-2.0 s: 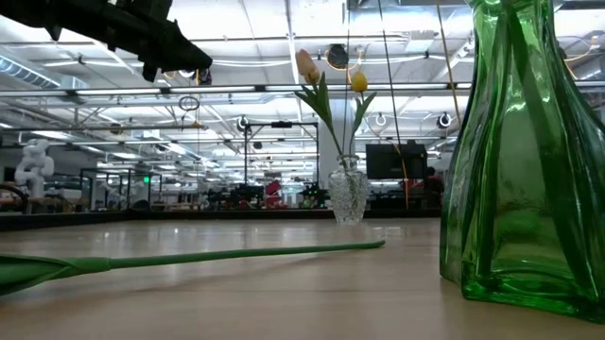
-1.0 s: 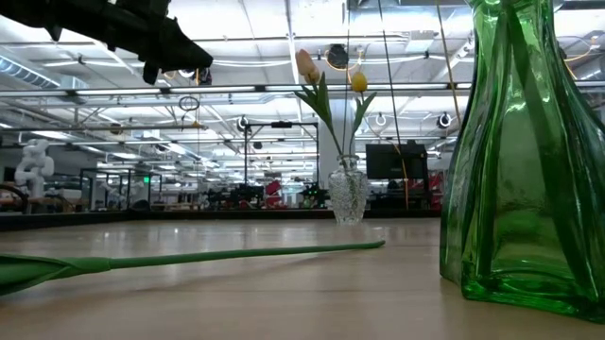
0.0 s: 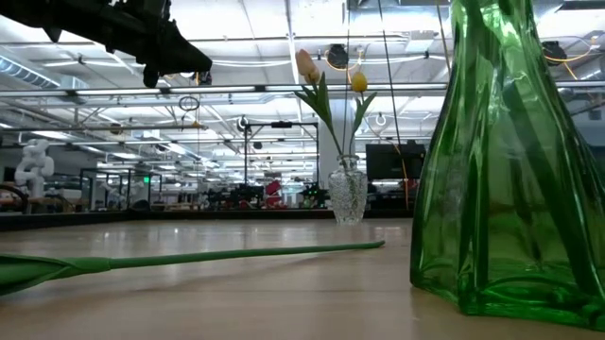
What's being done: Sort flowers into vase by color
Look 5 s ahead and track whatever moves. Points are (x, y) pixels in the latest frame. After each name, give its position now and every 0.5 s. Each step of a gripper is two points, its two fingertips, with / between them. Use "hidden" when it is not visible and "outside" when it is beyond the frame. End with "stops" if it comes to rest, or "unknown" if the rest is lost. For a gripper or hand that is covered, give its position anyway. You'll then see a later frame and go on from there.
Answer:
robot's left gripper: (211, 67)/(212, 63) (211, 66)/(212, 63) (211, 66)/(212, 63) (211, 65)/(212, 62) (211, 65)/(212, 62) (211, 65)/(212, 61) (212, 58)/(213, 54) (204, 87)/(205, 82) (202, 118)/(203, 117) (176, 166)/(179, 163) (185, 182)/(193, 173)
robot's right gripper: outside outside outside outside outside outside (557, 31)/(557, 31) (504, 120)/(504, 120) (502, 142)/(502, 142) (497, 139)/(497, 139) (493, 134)/(493, 134)

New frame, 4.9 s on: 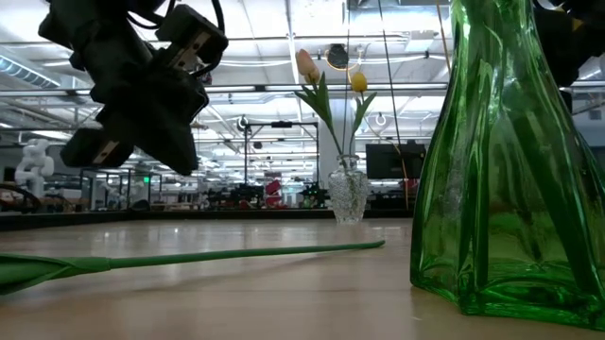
yellow tulip: (128, 263) (128, 263) (128, 263) (128, 263) (128, 263) (128, 263) (128, 263) (125, 264) (122, 247) (126, 197) (164, 166)
robot's left gripper: (189, 174)/(194, 168) (171, 197)/(186, 180) (158, 133)/(166, 125) (155, 188)/(163, 181) (189, 181)/(200, 173) (187, 182)/(217, 156) (128, 248)/(145, 218) (62, 331)/(64, 334) (71, 324)/(71, 325) (72, 200)/(72, 200) (194, 164)/(194, 164)
robot's right gripper: (492, 134)/(492, 134) (493, 134)/(493, 134) (493, 134)/(493, 134) (493, 134)/(493, 134) (493, 134)/(493, 134) (493, 134)/(493, 134) (494, 135)/(494, 135) (494, 135)/(494, 135) (493, 135)/(493, 135) (491, 133)/(491, 133) (476, 129)/(476, 129)

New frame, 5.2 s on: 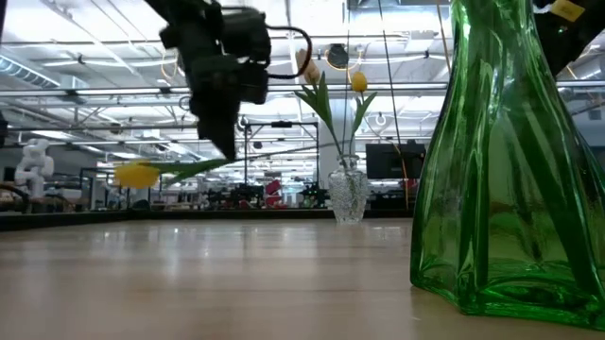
yellow tulip: (200, 166) (210, 135) (232, 44) hidden hidden hidden hidden hidden hidden hidden hidden
robot's left gripper: (228, 160)/(228, 160) (251, 132)/(251, 132) (255, 45)/(255, 45) outside outside outside outside outside outside outside outside
robot's right gripper: (473, 136)/(473, 136) (424, 87)/(424, 87) (400, 50)/(400, 50) outside outside outside outside outside outside outside outside

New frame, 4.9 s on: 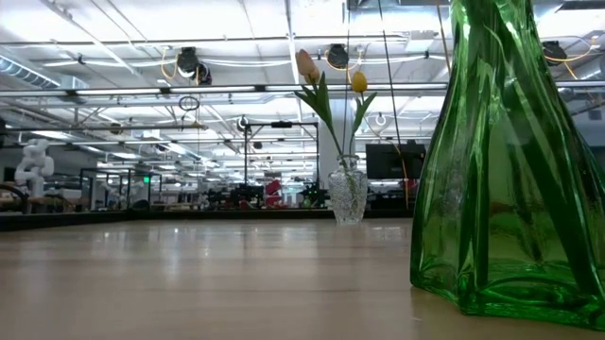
yellow tulip: hidden hidden (409, 14) (384, 28) (365, 53) (351, 80) (347, 96) (347, 110) (351, 113) (356, 117) (357, 122)
robot's left gripper: outside outside outside (221, 4)/outside (219, 13)/(220, 1) (217, 20)/(217, 8) stops
robot's right gripper: outside (438, 27)/(438, 27) (394, 31)/(394, 31) (368, 56)/(368, 56) (350, 67)/(350, 67) (341, 86)/(341, 86) (336, 105)/(336, 105) (336, 109)/(338, 110) (337, 112)/(342, 115) (347, 117)/(353, 119) (356, 136)/(361, 138)

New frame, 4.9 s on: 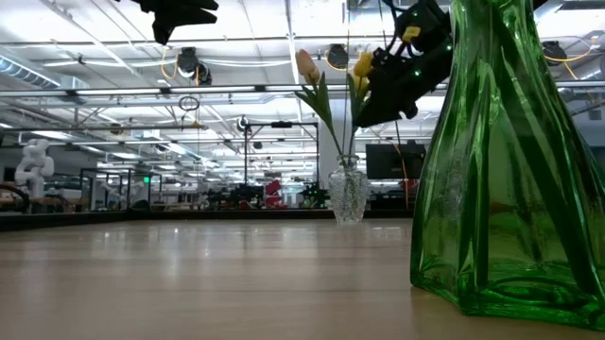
robot's left gripper: (216, 20)/(217, 9) (217, 15)/(216, 2) (217, 14)/(217, 2) (217, 15)/(217, 3) (206, 18)/(204, 7) (178, 67)/(172, 55) (165, 74)/(155, 61) (158, 87)/(149, 78) (159, 94)/(152, 86) (160, 99)/(154, 90) (160, 99)/(154, 91)
robot's right gripper: (352, 130)/(357, 132) (384, 123)/(390, 127) (441, 123)/(448, 129) (496, 132)/(497, 132) (559, 148)/(560, 148) (554, 158)/(555, 158) (551, 171)/(552, 171) (550, 173)/(551, 173) (546, 173)/(547, 173) (527, 169)/(552, 176) (496, 223)/(541, 234)

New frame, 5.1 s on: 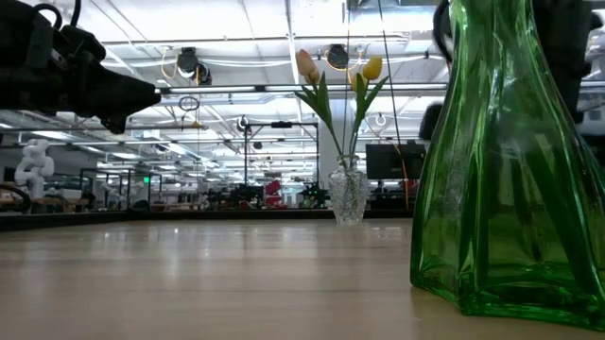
robot's right gripper: (490, 239)/(534, 250) (527, 274)/(536, 275) (516, 175)/(516, 175) (551, 79)/(551, 79) outside outside outside outside outside outside outside

